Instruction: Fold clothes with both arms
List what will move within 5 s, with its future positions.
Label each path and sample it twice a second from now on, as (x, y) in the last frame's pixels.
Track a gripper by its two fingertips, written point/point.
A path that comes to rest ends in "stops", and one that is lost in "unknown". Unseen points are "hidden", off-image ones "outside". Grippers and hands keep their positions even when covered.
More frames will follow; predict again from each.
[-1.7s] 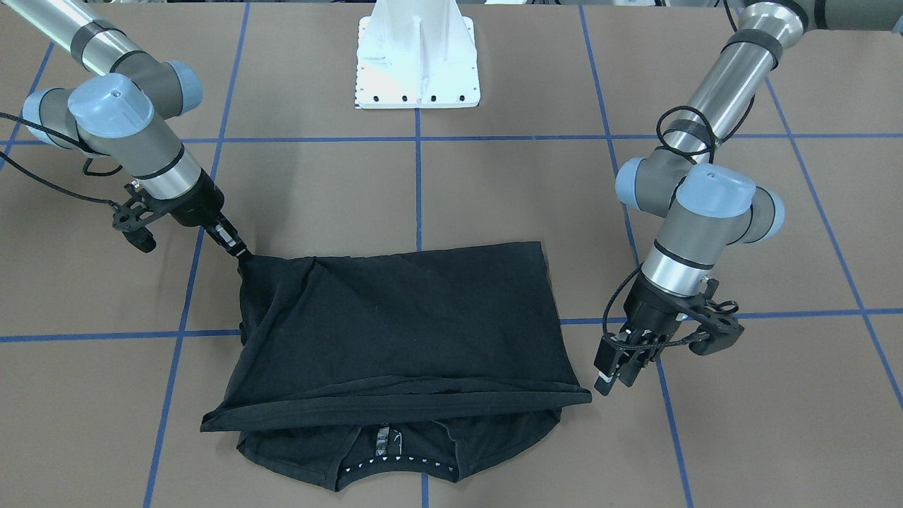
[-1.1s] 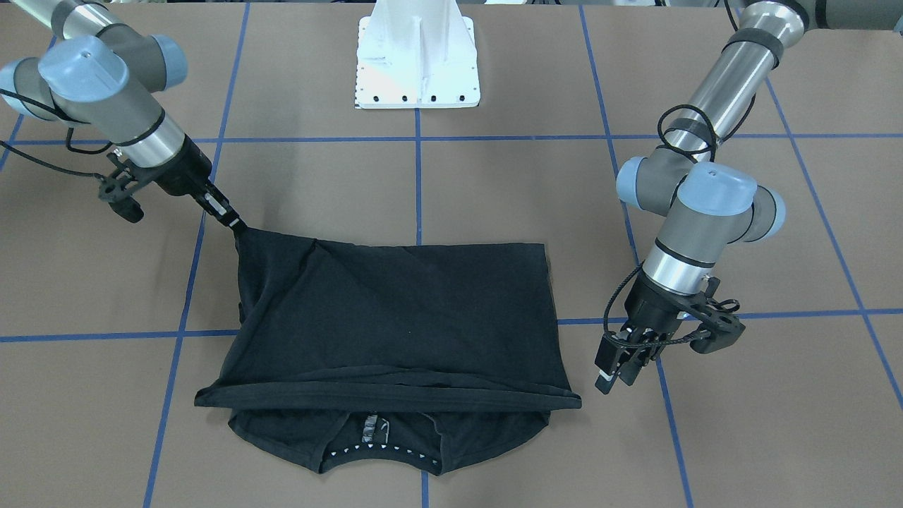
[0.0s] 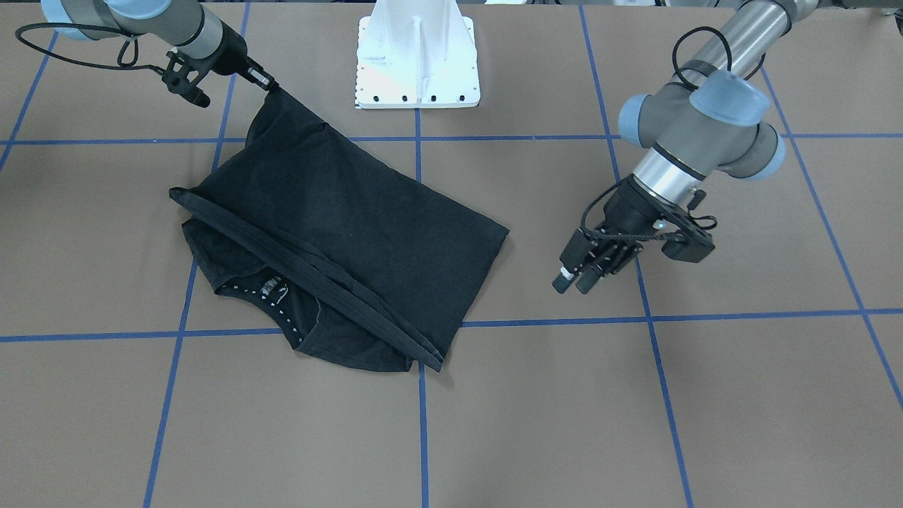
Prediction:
black T-shirt: (336, 240) (335, 235) (334, 230) (333, 225) (333, 225) (351, 232) (381, 258) (401, 291) (406, 306) (409, 315) (409, 315)
robot's left gripper: (580, 293)/(558, 293) (522, 246)/(500, 246) (501, 225)/(481, 227) (502, 220)/(482, 224) (495, 222)/(490, 223) (502, 233)/(502, 233) (535, 301)/(535, 301) (518, 410)/(518, 410) (524, 441)/(506, 444) (574, 376)/(527, 377) (598, 352)/(554, 352)
robot's right gripper: (276, 89)/(276, 89) (285, 71)/(285, 70) (284, 71)/(284, 71) (284, 72)/(284, 72) (283, 75)/(282, 74) (281, 74)/(281, 74) (274, 85)/(274, 85) (263, 120)/(256, 111) (279, 174)/(264, 153) (347, 200)/(317, 174) (379, 170)/(355, 165)

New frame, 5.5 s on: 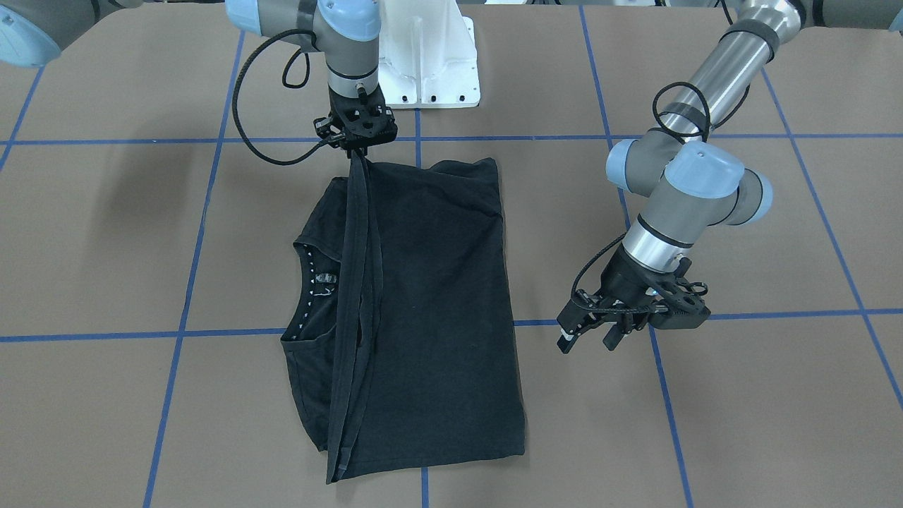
black T-shirt: (409, 315) (409, 315) (409, 315) (409, 315) (409, 315) (409, 315) (407, 311) (399, 294) stops
robot's left gripper: (606, 348)/(563, 350) (614, 343)/(574, 347) (621, 335)/(582, 339) (621, 335)/(582, 339) (621, 335)/(582, 339) (621, 334)/(582, 339) (619, 333)/(581, 338) stops
robot's right gripper: (363, 154)/(349, 157) (367, 147)/(340, 154) (360, 152)/(344, 157) (363, 152)/(345, 158) (366, 154)/(346, 160) (358, 158)/(357, 158) (349, 150)/(348, 151) (332, 138)/(331, 138) (342, 139)/(315, 138) (348, 153)/(304, 152) (345, 163)/(323, 164)

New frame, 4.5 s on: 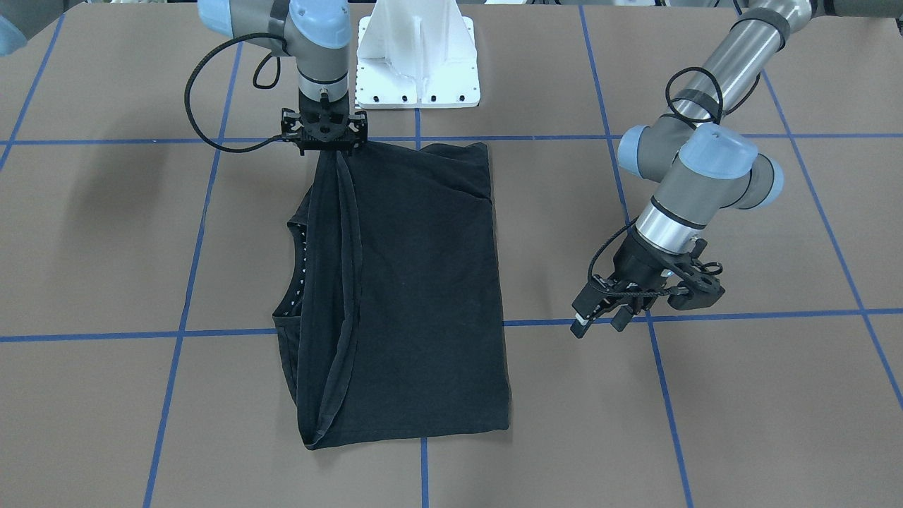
robot's right gripper: (348, 155)/(305, 154) (342, 163)/(327, 164) (337, 165)/(336, 165) (321, 164)/(321, 164) (319, 154)/(319, 154) (331, 157)/(303, 155) (355, 188)/(306, 186) (357, 228)/(311, 227) (346, 236)/(319, 235) (336, 236)/(328, 236) (326, 241)/(325, 241)

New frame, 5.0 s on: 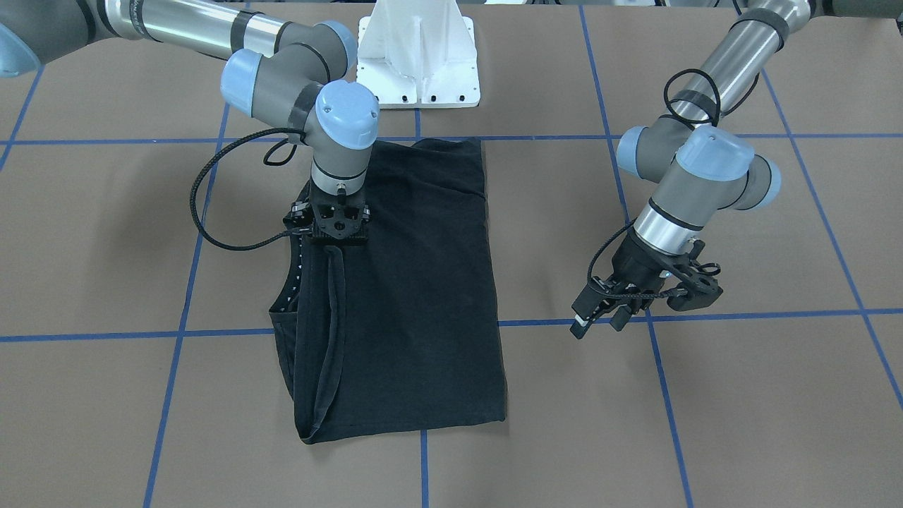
robot's left gripper: (613, 329)/(576, 336) (612, 329)/(575, 336) (612, 329)/(575, 336) (612, 329)/(575, 335) (613, 329)/(576, 335) (614, 329)/(577, 336) (614, 330)/(578, 336) (614, 329)/(578, 336) (617, 327)/(581, 333) (631, 314)/(597, 316) (636, 304)/(603, 302)
robot's right gripper: (327, 240)/(327, 240) (308, 238)/(297, 236) (312, 228)/(263, 223) (283, 217)/(232, 212) (319, 234)/(267, 231) (342, 263)/(291, 259) (319, 281)/(267, 280) (284, 292)/(229, 291) (300, 295)/(242, 296) (328, 303)/(273, 305) (321, 326)/(266, 329)

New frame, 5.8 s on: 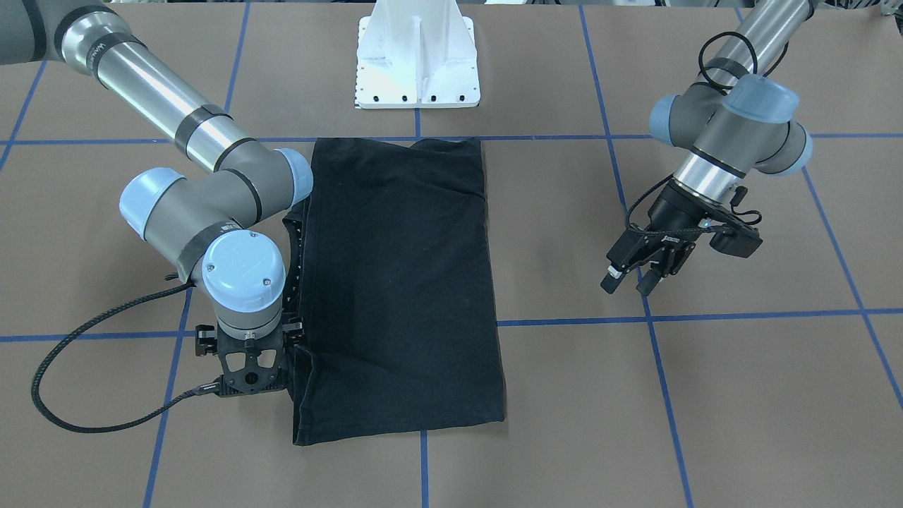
robot's left gripper: (640, 294)/(606, 291) (639, 294)/(606, 291) (634, 292)/(600, 288) (632, 293)/(599, 290) (631, 291)/(598, 289) (626, 288)/(594, 288) stops
robot's right gripper: (283, 349)/(225, 355) (305, 347)/(245, 348) (312, 289)/(265, 267) (320, 251)/(298, 221) (347, 204)/(333, 178) (334, 189)/(321, 166) (326, 180)/(311, 156) (332, 182)/(318, 159) (330, 184)/(321, 169) (327, 180)/(326, 178) (329, 177)/(328, 175)

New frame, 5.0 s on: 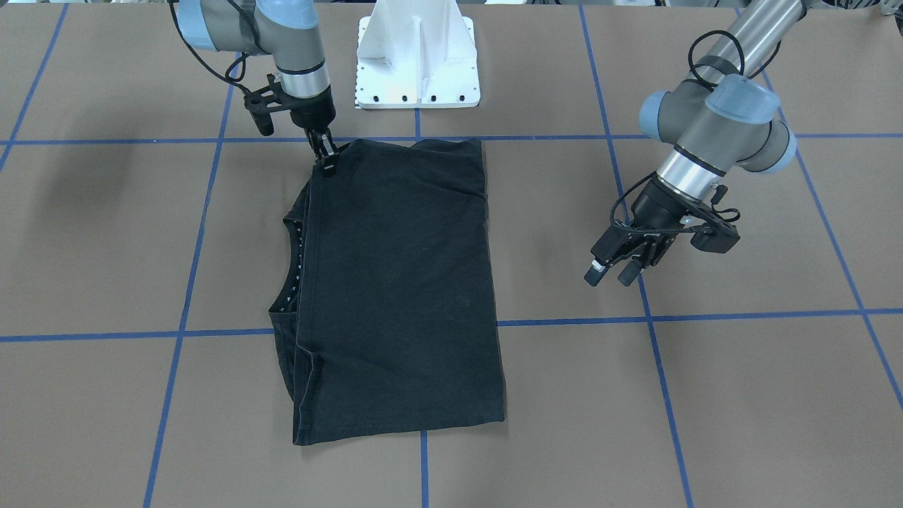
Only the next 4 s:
robot's left gripper: (621, 285)/(590, 284) (618, 283)/(588, 282) (594, 258)/(568, 257) (561, 218)/(538, 219) (511, 166)/(486, 170) (494, 144)/(470, 149) (491, 144)/(469, 149) (489, 145)/(468, 151) (481, 144)/(465, 148)

